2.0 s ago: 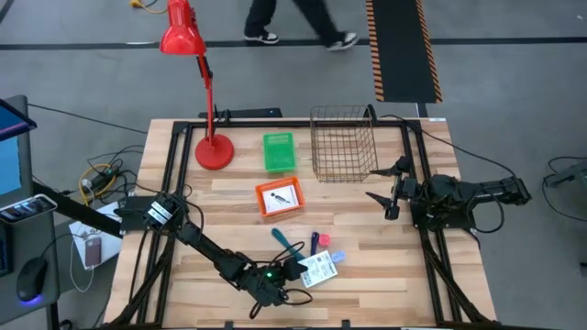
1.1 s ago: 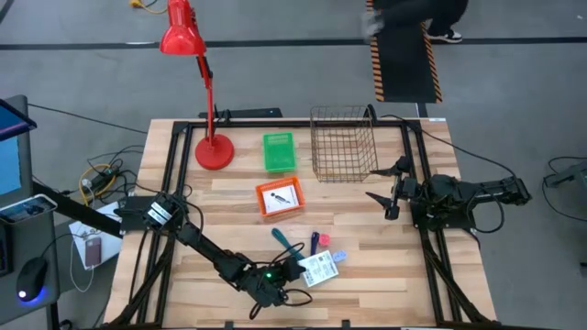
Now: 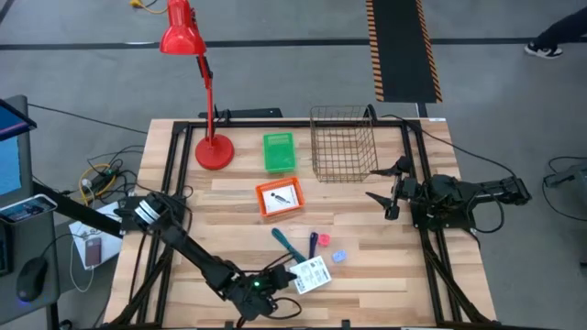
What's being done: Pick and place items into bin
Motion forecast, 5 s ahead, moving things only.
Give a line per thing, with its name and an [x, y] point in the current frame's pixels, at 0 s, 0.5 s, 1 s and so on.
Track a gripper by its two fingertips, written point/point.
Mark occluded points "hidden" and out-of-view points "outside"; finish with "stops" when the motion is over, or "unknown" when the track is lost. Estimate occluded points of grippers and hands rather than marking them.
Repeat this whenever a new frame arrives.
white printed packet: [310, 274] [296, 258] [287, 235] [277, 224] [274, 211] [274, 202] stops
robot's left gripper: [296, 277]/[295, 277] [284, 261]/[282, 262] [276, 241]/[274, 242] [265, 230]/[264, 231] [258, 217]/[257, 218] [262, 206]/[261, 207] [263, 199]/[262, 200] stops

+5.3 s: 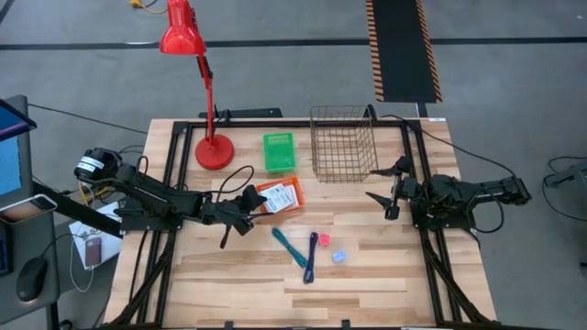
robot's left gripper: [267, 199]/[265, 201] [267, 198]/[264, 201] [269, 195]/[264, 200] [267, 184]/[263, 191] [263, 196]/[267, 210] [262, 223]/[260, 238] [258, 223]/[255, 238] [254, 222]/[250, 235] [254, 222]/[250, 235] [254, 222]/[250, 234] [255, 232]/[250, 244]

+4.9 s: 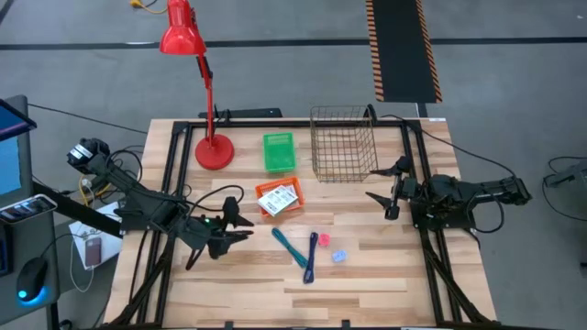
robot's left gripper: [254, 226]/[249, 237] [259, 252]/[250, 266] [285, 233]/[280, 248] [285, 228]/[280, 243] [285, 229]/[280, 244] [281, 241]/[273, 255] [274, 213]/[267, 227] [258, 177]/[257, 190] stops
robot's right gripper: [366, 191]/[370, 172] [366, 191]/[370, 172] [366, 191]/[370, 172] [366, 191]/[370, 172] [366, 191]/[370, 172] [373, 184]/[372, 170] [374, 181]/[372, 171] [378, 161]/[383, 154] stops

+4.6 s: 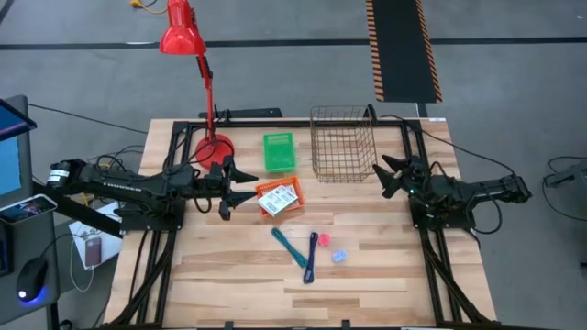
robot's right gripper: [374, 164]/[383, 156] [373, 166]/[381, 157] [363, 214]/[361, 198] [363, 236]/[359, 219] [360, 241]/[357, 223] [354, 250]/[351, 233] [347, 262]/[342, 243] [345, 263]/[340, 245] [344, 263]/[340, 246] stops

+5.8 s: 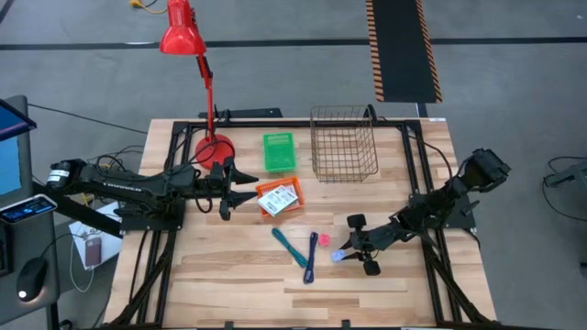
light blue block: [338, 255] [336, 257] [331, 250] [329, 239] [318, 217] [306, 194] [304, 192] [303, 192] [302, 188] stops
robot's left gripper: [259, 180]/[259, 192] [259, 179]/[259, 192] [259, 181]/[260, 194] [258, 172]/[260, 184] [261, 169]/[263, 182] [286, 173]/[288, 186] [304, 175]/[306, 189] [302, 177]/[304, 191] [305, 185]/[306, 200] [304, 182]/[306, 195] [305, 185]/[306, 191]
robot's right gripper: [342, 258]/[340, 252] [339, 259]/[337, 253] [335, 253]/[333, 246] [334, 240]/[332, 234] [321, 216]/[319, 210] [308, 193]/[308, 186] stops

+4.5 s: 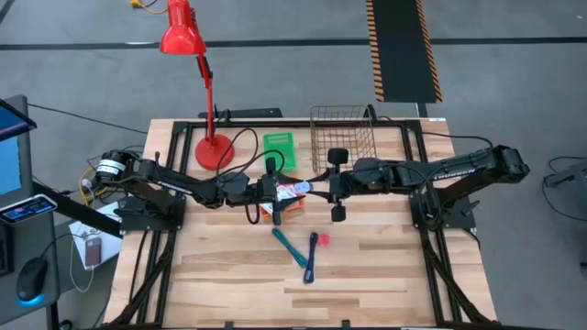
light blue block: [302, 187] [302, 188] [302, 184] [288, 157] [281, 144] stops
robot's left gripper: [304, 182]/[306, 195] [305, 185]/[306, 191] [303, 181]/[305, 188] [284, 150]/[288, 155] [276, 140]/[281, 146] [276, 140]/[282, 147] [281, 150]/[286, 158] [284, 162]/[289, 172] [286, 174]/[291, 184] stops
robot's right gripper: [307, 190]/[307, 183] [307, 193]/[307, 184] [309, 196]/[308, 178] [317, 198]/[317, 180] [318, 198]/[318, 181] [318, 199]/[318, 181] [333, 221]/[332, 204] [333, 242]/[332, 225] [334, 241]/[335, 225] [342, 240]/[342, 225] [347, 243]/[347, 228]

